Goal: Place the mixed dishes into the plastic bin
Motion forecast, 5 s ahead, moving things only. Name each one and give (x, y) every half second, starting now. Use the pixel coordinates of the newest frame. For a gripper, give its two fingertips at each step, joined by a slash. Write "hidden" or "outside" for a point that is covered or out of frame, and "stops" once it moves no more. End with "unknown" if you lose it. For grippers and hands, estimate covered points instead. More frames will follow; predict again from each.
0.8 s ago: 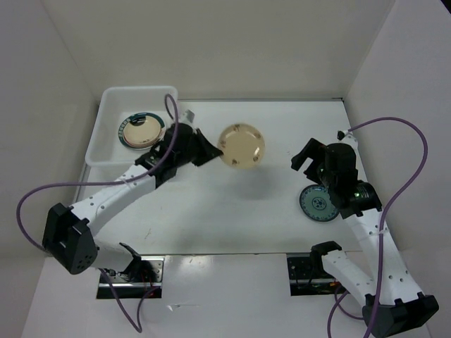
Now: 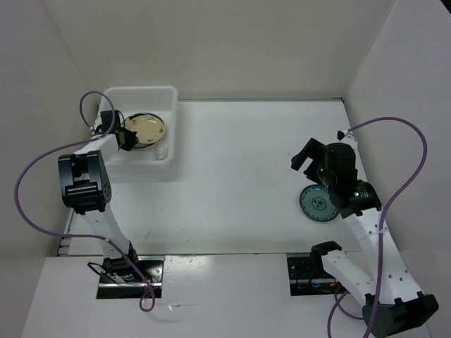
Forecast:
blue-green patterned plate: (319, 203) (319, 203) (319, 203) (319, 203) (319, 203) (320, 203) (304, 185) (206, 80) (125, 100) (136, 125) (142, 128)
robot's left gripper: (137, 141)/(137, 141) (118, 135)/(128, 117) (206, 150)/(223, 143) (247, 195)/(264, 190) (284, 195)/(296, 188) (302, 202)/(306, 200) (283, 190)/(283, 190) (177, 81)/(177, 81) (123, 123)/(123, 123) (127, 137)/(127, 137) (128, 139)/(131, 135)
robot's right gripper: (294, 158)/(316, 170) (293, 159)/(316, 170) (296, 158)/(318, 171) (309, 156)/(330, 173) (316, 151)/(336, 169) (321, 146)/(342, 165) (325, 145)/(345, 165) (332, 144)/(351, 165) (305, 155)/(327, 169) (280, 164)/(302, 172) (277, 163)/(299, 171)

